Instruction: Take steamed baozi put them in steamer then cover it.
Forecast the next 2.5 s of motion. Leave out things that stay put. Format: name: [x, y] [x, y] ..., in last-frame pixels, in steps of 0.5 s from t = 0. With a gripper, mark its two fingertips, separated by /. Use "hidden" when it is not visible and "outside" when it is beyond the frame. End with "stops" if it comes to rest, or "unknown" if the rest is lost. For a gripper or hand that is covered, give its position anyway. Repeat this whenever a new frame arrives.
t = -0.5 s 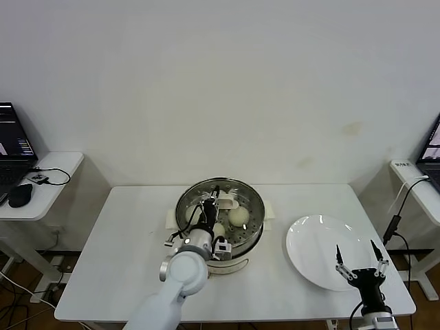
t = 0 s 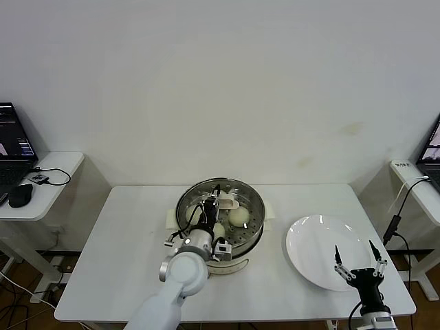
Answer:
robot's left gripper: [220, 186]/[220, 188] [216, 183]/[218, 197] [200, 194]/[210, 216] [141, 222]/[172, 235] [109, 247]/[141, 250] [106, 254]/[137, 256]
robot's right gripper: [372, 242]/[339, 246] [370, 243]/[338, 247] [367, 244]/[335, 248] [355, 249]/[324, 254] [340, 258]/[311, 264] [337, 261]/[308, 268]

